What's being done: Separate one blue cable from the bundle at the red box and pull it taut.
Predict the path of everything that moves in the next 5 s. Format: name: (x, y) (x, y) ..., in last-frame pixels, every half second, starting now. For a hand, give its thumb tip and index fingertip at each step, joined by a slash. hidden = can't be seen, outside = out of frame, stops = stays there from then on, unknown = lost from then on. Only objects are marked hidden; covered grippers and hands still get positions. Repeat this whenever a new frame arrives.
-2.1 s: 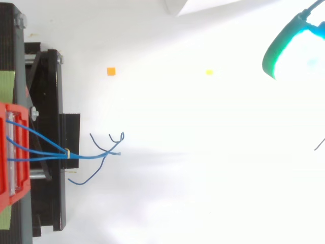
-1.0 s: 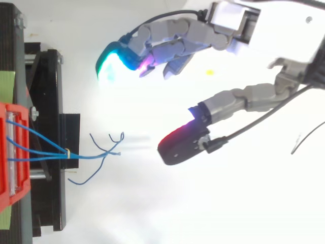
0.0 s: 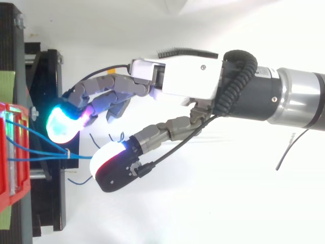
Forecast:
blue cable: (71, 151) (71, 152) (71, 152) (71, 150) (71, 151) (71, 152) (71, 154) (71, 155) (71, 156) (71, 158) (71, 161)
blue cable: (70, 153) (70, 154) (70, 155) (70, 153) (70, 153) (70, 154) (70, 156) (70, 157) (70, 157) (70, 159) (70, 160)
robot hand with glowing fingertips: (94, 173)/(57, 138) (94, 188)/(53, 161) (94, 196)/(51, 176) (99, 180)/(59, 164) (102, 177)/(63, 162) (107, 172)/(66, 162) (105, 169)/(64, 161) (102, 170)/(61, 164) (101, 171)/(63, 167) (98, 173)/(65, 170) (94, 177)/(65, 176)

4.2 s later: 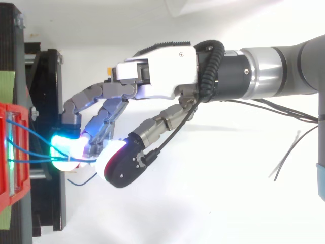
blue cable: (71, 156) (71, 159) (71, 162) (72, 165) (72, 165) (74, 164) (77, 159) (80, 155) (82, 153) (84, 152) (85, 151)
blue cable: (70, 158) (70, 159) (70, 161) (71, 163) (71, 163) (72, 163) (74, 162) (76, 161) (78, 160) stops
blue cable: (70, 165) (71, 166) (72, 168) (73, 169) (73, 171) (74, 172) (74, 171) (75, 172) stops
robot hand with glowing fingertips: (100, 170)/(64, 167) (96, 174)/(65, 172) (92, 179)/(65, 178) (90, 182)/(65, 183) (91, 184)/(68, 186) (94, 186)/(73, 187) (101, 191)/(82, 188) (111, 196)/(91, 189) (114, 194)/(97, 186) (112, 193)/(99, 184) (114, 196)/(100, 184)

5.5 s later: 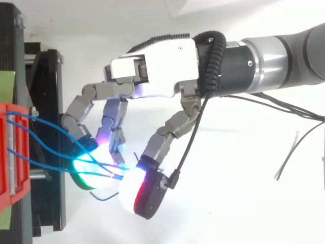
blue cable: (75, 174) (75, 176) (75, 175) (75, 174) (75, 175) (75, 174) (76, 178) (73, 182) (62, 178) (63, 174) (64, 170)
robot hand with glowing fingertips: (125, 203)/(100, 184) (106, 187)/(99, 185) (119, 195)/(100, 183) (127, 201)/(101, 182) (119, 197)/(100, 182) (114, 194)/(100, 182) (126, 203)/(101, 184) (129, 202)/(98, 184) (110, 184)/(101, 179) (106, 180)/(96, 180) (104, 180)/(93, 180)

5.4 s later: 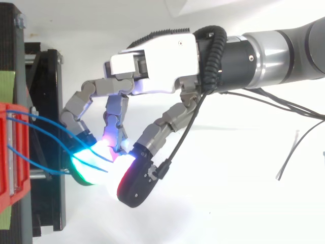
blue cable: (92, 145) (95, 144) (95, 142) (96, 141) (98, 140) (101, 138) (102, 134) (104, 129) (104, 122) (101, 105) (99, 96)
blue cable: (83, 159) (85, 157) (85, 158) (86, 158) (87, 161) (90, 166) (85, 157) (79, 148) (74, 141) stops
blue cable: (64, 171) (63, 167) (63, 167) (62, 166) (61, 166) (62, 166) (63, 164) (63, 162) stops
robot hand with glowing fingertips: (112, 191)/(98, 180) (124, 197)/(102, 179) (110, 183)/(102, 179) (110, 184)/(102, 179) (114, 186)/(101, 180) (111, 179)/(100, 183) (115, 170)/(106, 174) (120, 161)/(112, 164) (121, 149)/(115, 152) (108, 128)/(106, 131) (100, 121)/(100, 122)

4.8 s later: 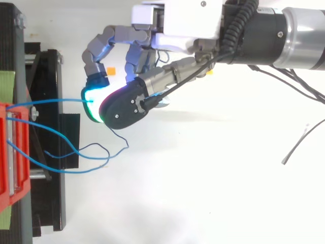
blue cable: (99, 96) (100, 98) (100, 97) (99, 99) (99, 96) (98, 84) (96, 77) (97, 83) (100, 87) (99, 81) (99, 75)
robot hand with glowing fingertips: (100, 115)/(101, 119) (99, 129)/(99, 128) (94, 125)/(99, 131) (90, 125)/(98, 131) (87, 113)/(96, 129) (83, 83)/(92, 105) (80, 61)/(89, 88) (79, 81)/(86, 99) (81, 98)/(85, 112) (79, 87)/(82, 101) (77, 77)/(80, 90)

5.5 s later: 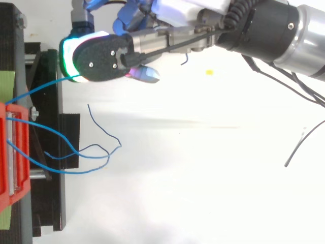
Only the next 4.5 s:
blue cable: (98, 70) (101, 77) (102, 80) (101, 82) (101, 84) (104, 90) (110, 100) (115, 103) (120, 107) (118, 100)
blue cable: (76, 142) (76, 142) (76, 142) (76, 142) (76, 142) (76, 141) (75, 140) (73, 142) (71, 144) (71, 148)
blue cable: (64, 161) (64, 161) (64, 161) (64, 161) (64, 161) (64, 161) (63, 164) (61, 171) (59, 178) (59, 179)
robot hand with glowing fingertips: (75, 67)/(77, 79) (76, 91)/(77, 93) (74, 97)/(76, 99) (73, 101)/(75, 103) (76, 112)/(75, 106) (86, 123)/(83, 112) (108, 135)/(100, 123) (123, 136)/(115, 129) (138, 136)/(130, 135) (137, 130)/(129, 127)

